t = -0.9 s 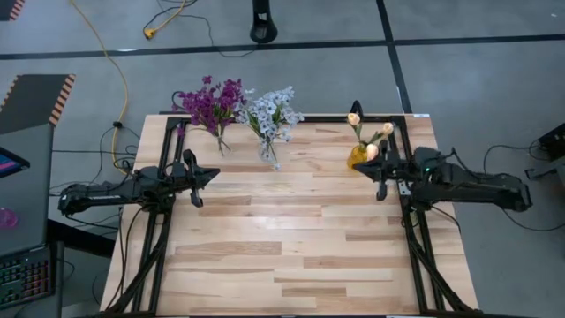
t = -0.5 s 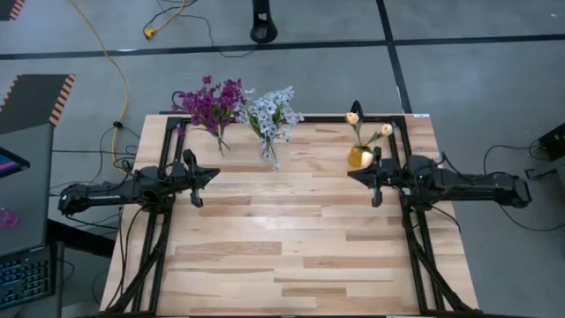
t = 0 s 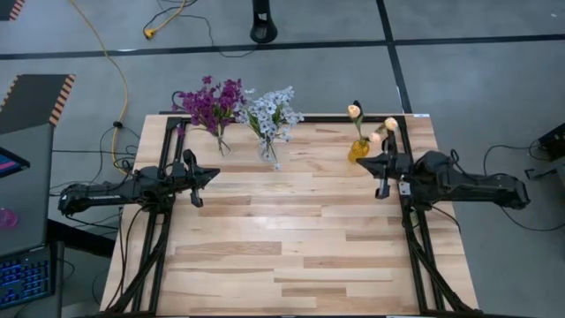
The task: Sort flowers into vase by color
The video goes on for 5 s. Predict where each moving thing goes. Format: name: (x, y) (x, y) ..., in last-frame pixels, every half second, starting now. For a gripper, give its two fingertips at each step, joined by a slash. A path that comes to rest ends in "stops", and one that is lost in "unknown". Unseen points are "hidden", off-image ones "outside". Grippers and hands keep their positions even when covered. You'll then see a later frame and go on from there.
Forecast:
robot's left gripper: (220, 171)/(220, 171) (220, 171)/(220, 171) (220, 171)/(220, 171) (220, 171)/(220, 171) (221, 173)/(221, 173) (223, 183)/(223, 183) (223, 183)/(223, 183) stops
robot's right gripper: (356, 160)/(356, 160) (354, 165)/(354, 165) (349, 171)/(349, 171) (347, 175)/(347, 175) (346, 177)/(346, 176) (346, 177)/(346, 176) (353, 174)/(353, 174) stops

